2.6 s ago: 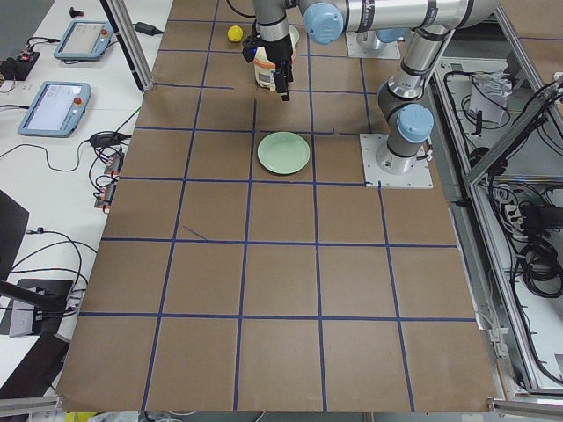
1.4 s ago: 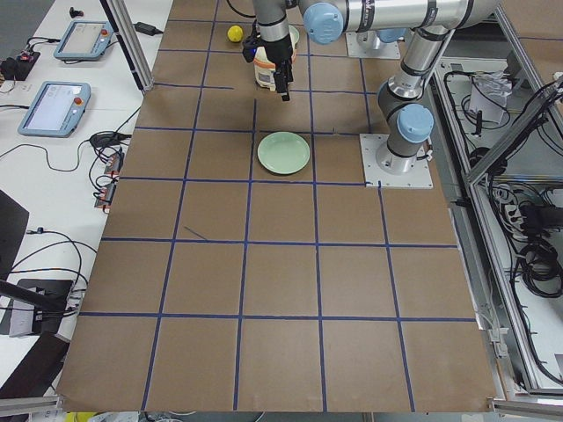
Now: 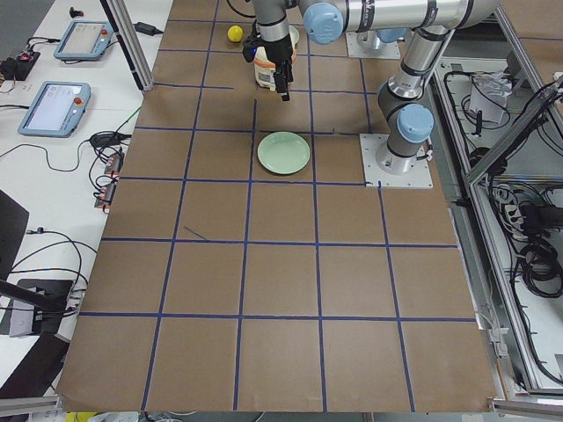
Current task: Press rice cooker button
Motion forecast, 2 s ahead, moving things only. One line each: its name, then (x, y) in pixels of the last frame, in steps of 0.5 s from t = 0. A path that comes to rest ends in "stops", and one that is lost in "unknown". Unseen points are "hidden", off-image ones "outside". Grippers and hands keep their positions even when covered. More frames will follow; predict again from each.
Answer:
white rice cooker lid: (274, 47) (274, 47) (274, 46) (274, 38) (274, 30)

